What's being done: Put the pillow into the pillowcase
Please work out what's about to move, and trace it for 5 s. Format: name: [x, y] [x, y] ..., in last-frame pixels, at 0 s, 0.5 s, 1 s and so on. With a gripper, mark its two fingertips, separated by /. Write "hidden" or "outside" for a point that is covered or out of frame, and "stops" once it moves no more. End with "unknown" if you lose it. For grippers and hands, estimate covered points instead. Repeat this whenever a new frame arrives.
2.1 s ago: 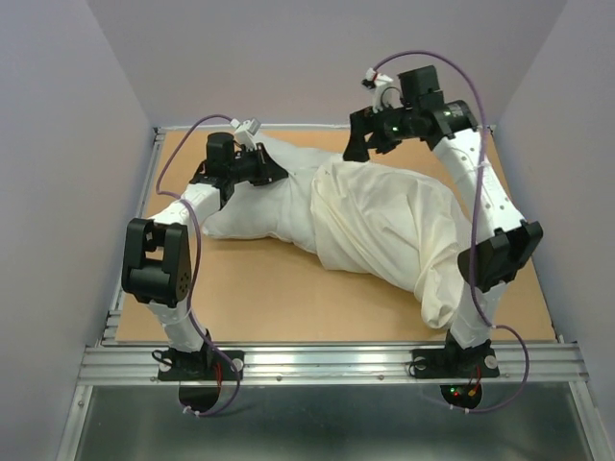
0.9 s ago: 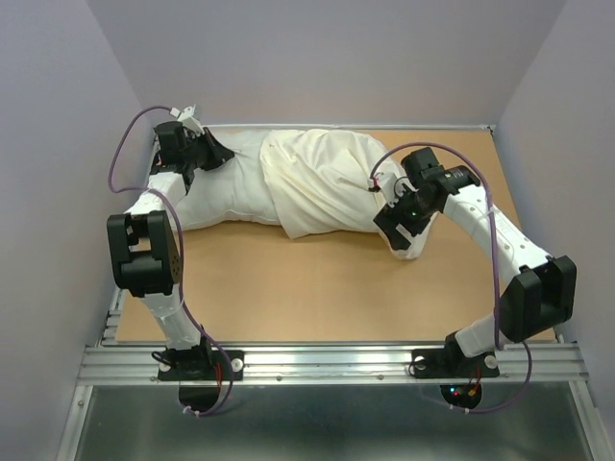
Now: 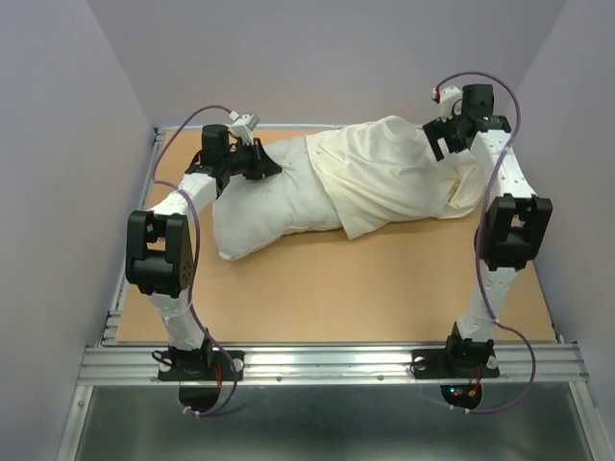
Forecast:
white pillow: [317, 184] [317, 184] [307, 173] [335, 173] [344, 171] [337, 166] [349, 161] [347, 158] [330, 157] [328, 159] [342, 198]
cream pillowcase: [389, 175] [389, 175] [386, 164] [407, 153] [415, 149] [412, 146] [401, 104] [399, 106] [399, 152] [405, 143] [413, 146]
robot's left gripper: [280, 168]/[280, 168] [270, 167]/[286, 190] [287, 214]/[290, 233] [332, 178]/[332, 178] [334, 181]/[334, 181] [329, 170]/[329, 170] [337, 146]/[337, 146] [303, 119]/[303, 119] [310, 113]/[310, 113] [319, 124]/[319, 124] [332, 188]/[339, 198]
robot's right gripper: [438, 152]/[466, 138] [370, 198]/[387, 182] [369, 173]/[389, 163] [390, 195]/[412, 190] [387, 212]/[414, 209] [392, 206]/[393, 206] [332, 113]/[332, 113] [358, 135]/[358, 135] [303, 116]/[303, 116] [320, 97]/[320, 97] [352, 188]/[352, 188]

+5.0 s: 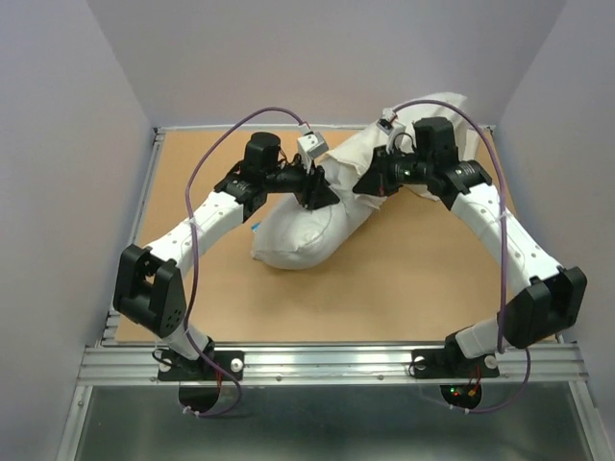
white pillow: [342, 198] [338, 202] [346, 220] [346, 218] [346, 215] [354, 211] [306, 160] [331, 215] [320, 198] [335, 239] [306, 196]
cream pillowcase: [413, 146] [418, 173] [419, 202] [419, 202] [419, 202] [399, 189] [363, 168] [390, 197] [392, 202] [390, 226] [382, 204]
robot's left gripper: [332, 188]/[339, 198] [282, 135]/[294, 153] [246, 199]/[266, 199] [245, 204]/[266, 199] [248, 205]/[267, 199] [309, 170]/[309, 170] [298, 95]/[298, 95] [315, 210]/[315, 210] [267, 99]/[267, 99] [311, 195]/[311, 195] [291, 135]/[291, 135]
robot's right gripper: [352, 188]/[352, 188] [359, 215]/[360, 214] [346, 147]/[363, 138] [342, 179]/[351, 173] [354, 168]/[355, 168] [297, 156]/[297, 156] [291, 90]/[291, 90] [311, 204]/[311, 204] [292, 87]/[292, 87] [326, 174]/[326, 174] [288, 144]/[288, 144]

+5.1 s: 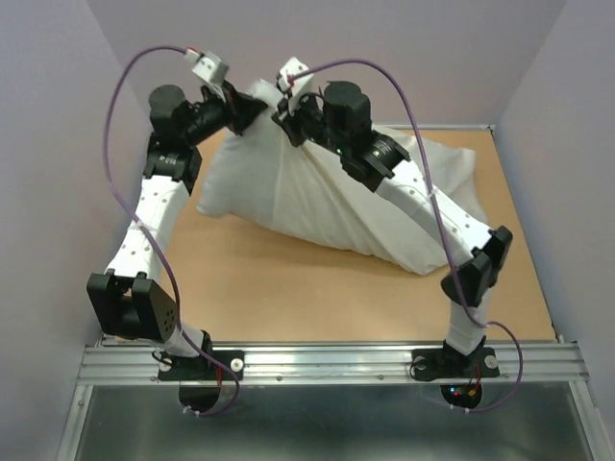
white pillow: [298, 182] [135, 86] [224, 135] [299, 191] [285, 230] [285, 230] [290, 221] [293, 219] [293, 223] [294, 222] [304, 207]
cream pillowcase: [380, 197] [213, 142] [227, 151] [246, 163] [251, 176] [250, 171] [254, 171] [251, 181] [245, 192] [241, 189] [247, 178]
robot's left gripper: [267, 100]/[267, 100] [221, 4]/[221, 4] [376, 187]/[376, 187] [389, 137]/[399, 169] [318, 113]/[339, 139] [306, 152]/[313, 171] [321, 164]/[321, 164] [352, 181]/[352, 181] [302, 162]/[316, 181] [306, 208]/[310, 215] [354, 152]/[359, 162]
robot's right gripper: [270, 112]/[270, 112] [246, 45]/[246, 45] [412, 152]/[434, 150] [397, 185]/[427, 182] [388, 206]/[407, 221] [367, 234]/[383, 250] [358, 238]/[358, 238] [357, 174]/[357, 174] [382, 202]/[392, 219] [354, 232]/[363, 244] [373, 192]/[384, 207]

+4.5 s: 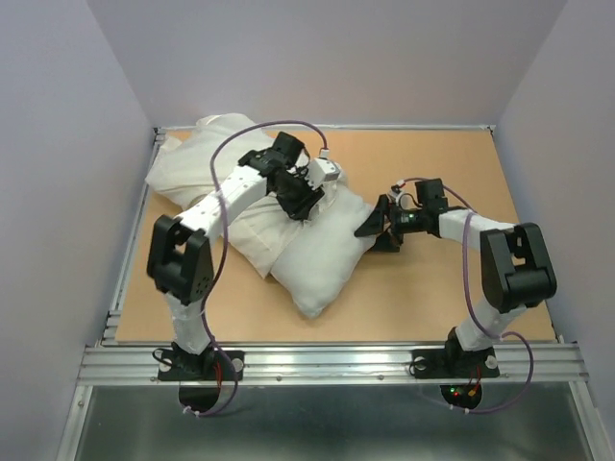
white pillow: [293, 223] [303, 207] [313, 192] [313, 192] [306, 185] [282, 183] [269, 219] [269, 239] [267, 244] [264, 249] [282, 188]
cream pillowcase: [240, 190] [247, 179] [254, 168] [254, 168] [251, 167] [245, 182] [223, 233] [221, 256] [218, 260] [214, 263] [245, 188]
robot's left gripper: [300, 208]/[307, 218] [354, 153]/[358, 160] [320, 165]/[333, 183] [328, 188]/[333, 196] [354, 192]/[354, 192] [374, 190]/[374, 190] [367, 217]/[368, 232] [300, 129]/[321, 143] [279, 163]/[298, 172] [286, 187]/[287, 187] [368, 136]/[368, 136]
robot's right gripper: [355, 233]/[365, 246] [373, 194]/[383, 206] [376, 214]/[386, 233] [363, 227]/[369, 237] [360, 204]/[360, 204] [346, 169]/[346, 169] [330, 193]/[330, 193] [332, 220]/[332, 220] [328, 232]/[328, 232] [327, 234]/[327, 234] [329, 208]/[329, 208]

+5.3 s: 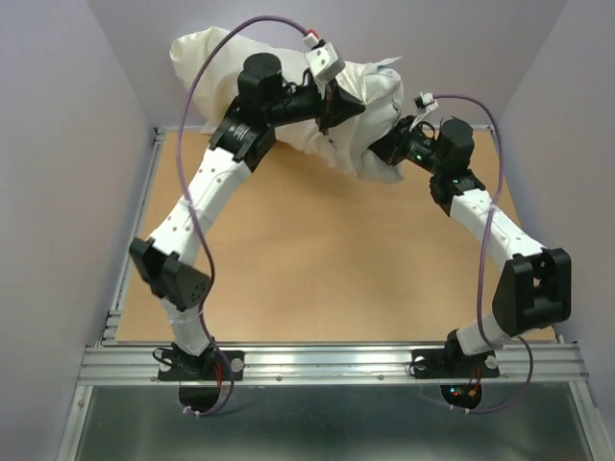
white pillow: [317, 110] [284, 189] [283, 192] [283, 192] [283, 192] [280, 191] [275, 185] [270, 184] [267, 184] [267, 184] [264, 180]
cream pillowcase: [283, 99] [242, 178] [240, 182] [240, 182] [240, 182] [243, 182] [257, 181] stops
robot's left gripper: [368, 109]/[368, 109] [314, 253]/[314, 253] [320, 199]/[322, 228] [340, 114]/[354, 134] [329, 149]/[339, 161] [338, 160]/[338, 160] [408, 159]/[408, 159] [364, 142]/[377, 157] [327, 211]/[336, 237] [332, 233]/[337, 246] [362, 248]/[362, 248]
robot's right gripper: [363, 140]/[363, 140] [350, 215]/[351, 213] [366, 233]/[377, 198] [375, 199]/[398, 196] [374, 184]/[386, 201] [359, 192]/[363, 199] [350, 179]/[350, 181] [355, 174]/[356, 189] [358, 207]/[363, 227] [341, 227]/[344, 237] [339, 212]/[339, 216]

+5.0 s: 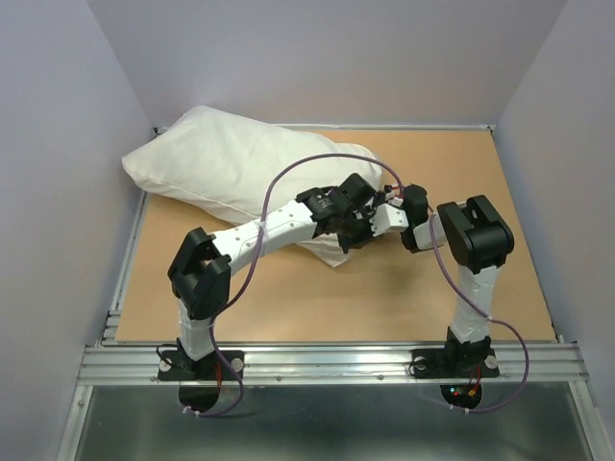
white pillow: [264, 180] [260, 182] [261, 186] [261, 186] [276, 168] [283, 161] [279, 216] [279, 225] [269, 223] [248, 219] [245, 219]
cream pillowcase: [258, 178] [254, 180] [255, 184] [256, 184] [271, 167] [265, 159] [267, 216] [267, 225] [257, 223] [236, 219] [234, 219]
robot's left gripper: [363, 248]/[363, 248] [373, 213]/[377, 234] [370, 129]/[389, 155] [363, 170]/[365, 172] [391, 142]/[391, 142] [337, 209]/[340, 223] [314, 203]/[327, 240] [343, 180]/[359, 205] [360, 196]/[369, 210] [342, 184]/[367, 205] [330, 192]/[354, 211]
robot's right gripper: [339, 212]/[339, 216] [340, 211]/[340, 212] [347, 221]/[351, 234] [352, 225]/[359, 244] [329, 200]/[329, 200] [360, 130]/[360, 130] [383, 220]/[389, 195] [397, 215]/[409, 203] [370, 215]/[375, 219] [353, 212]/[354, 214] [355, 212]/[357, 216]

